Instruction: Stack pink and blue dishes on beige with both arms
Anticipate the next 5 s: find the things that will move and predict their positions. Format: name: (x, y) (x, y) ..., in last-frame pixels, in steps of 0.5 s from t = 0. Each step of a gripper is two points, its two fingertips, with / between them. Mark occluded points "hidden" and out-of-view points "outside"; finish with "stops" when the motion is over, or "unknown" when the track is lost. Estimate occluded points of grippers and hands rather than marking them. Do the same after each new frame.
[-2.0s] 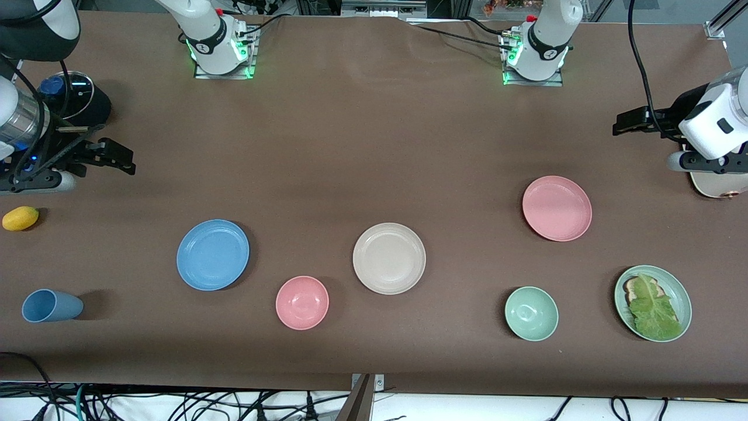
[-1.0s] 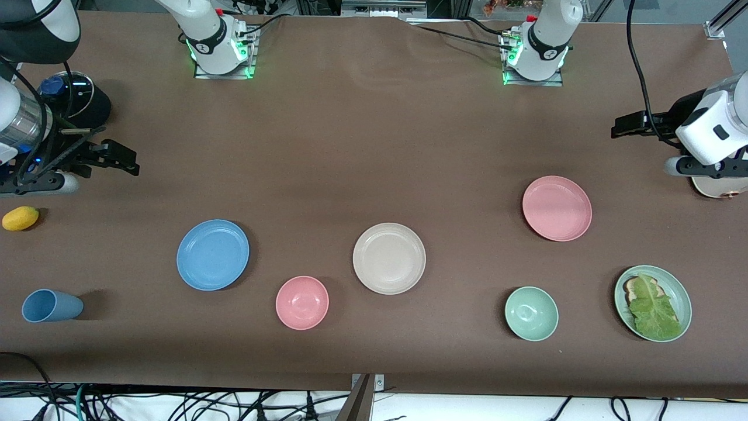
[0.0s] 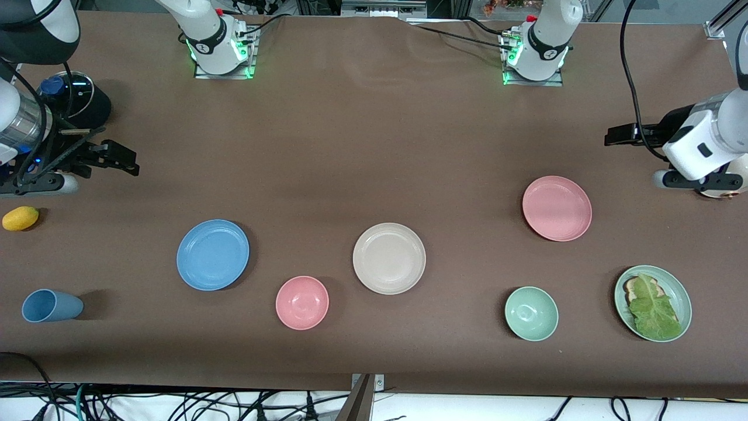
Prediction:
robot's left gripper: (607, 140)/(649, 143) (592, 172)/(632, 174) (564, 190)/(601, 194) (595, 202)/(628, 207) (599, 206)/(624, 212) (594, 206)/(617, 215) (587, 206)/(608, 215) (582, 208)/(603, 217) (577, 210)/(597, 219) (580, 215)/(585, 217) (582, 217)/(584, 217)

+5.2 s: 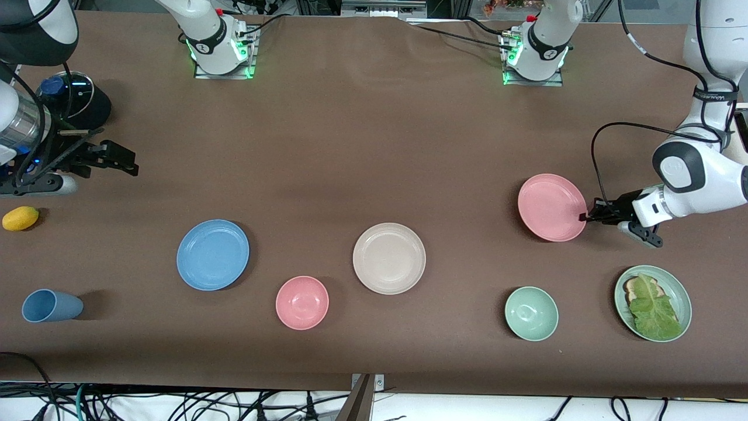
pink plate: (553, 207) (508, 215) (457, 221) (419, 227) (401, 240) (394, 251) (391, 255) stops
robot's left gripper: (581, 219)/(582, 220) (540, 227)/(541, 228) (485, 224)/(487, 224) (450, 228)/(451, 228) (433, 238)/(434, 238) (426, 249)/(427, 249) (421, 250)/(423, 250) (422, 252)/(427, 252) (415, 256)/(435, 254) (438, 240)/(469, 239) (497, 221)/(532, 224)
robot's right gripper: (91, 174)/(134, 172) (91, 174)/(134, 172) (88, 174)/(132, 172) (81, 174)/(125, 174) (75, 177)/(118, 178) (86, 198)/(128, 192) (97, 216)/(138, 209) (131, 249)/(167, 243) (150, 263)/(183, 257) (157, 264)/(188, 258) (166, 262)/(188, 258)

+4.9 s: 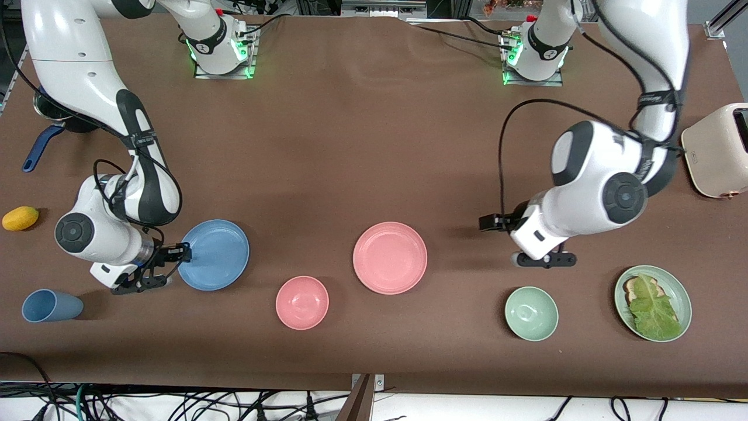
blue plate: (213, 255) (213, 255) (215, 255) (215, 255) (224, 247) (283, 240) (349, 240) (378, 245) (384, 248) (390, 254) (391, 257)
robot's left gripper: (482, 226)/(516, 227) (541, 210)/(578, 215) (580, 184)/(621, 188) (604, 168)/(652, 173) (620, 151)/(667, 156) (624, 152)/(670, 156) (618, 152)/(667, 155) (626, 155)/(674, 158) (628, 161)/(674, 163) stops
robot's right gripper: (162, 263)/(187, 258) (171, 260)/(188, 258) (180, 259)/(182, 259) (177, 259)/(179, 259) (178, 252)/(180, 252) (239, 241)/(240, 241) (312, 232)/(314, 232) (343, 235)/(344, 235) (353, 240)/(354, 240) (354, 246)/(355, 246) (355, 249)/(357, 249)

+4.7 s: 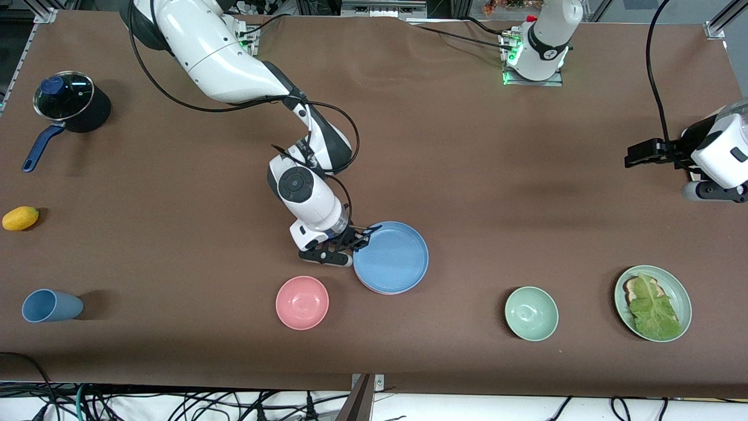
robot's left gripper: (627, 162)/(673, 163) (627, 162)/(672, 164) (627, 162)/(672, 164) (626, 163)/(672, 164) (626, 164)/(672, 165) (625, 166)/(671, 167) (627, 174)/(673, 176) (627, 181)/(672, 182) stops
robot's right gripper: (355, 248)/(356, 248) (353, 249)/(358, 250) (343, 252)/(359, 254) (309, 256)/(340, 262) (230, 246)/(266, 248) (157, 200)/(198, 201) (103, 144)/(147, 144) (80, 142)/(127, 141) stops

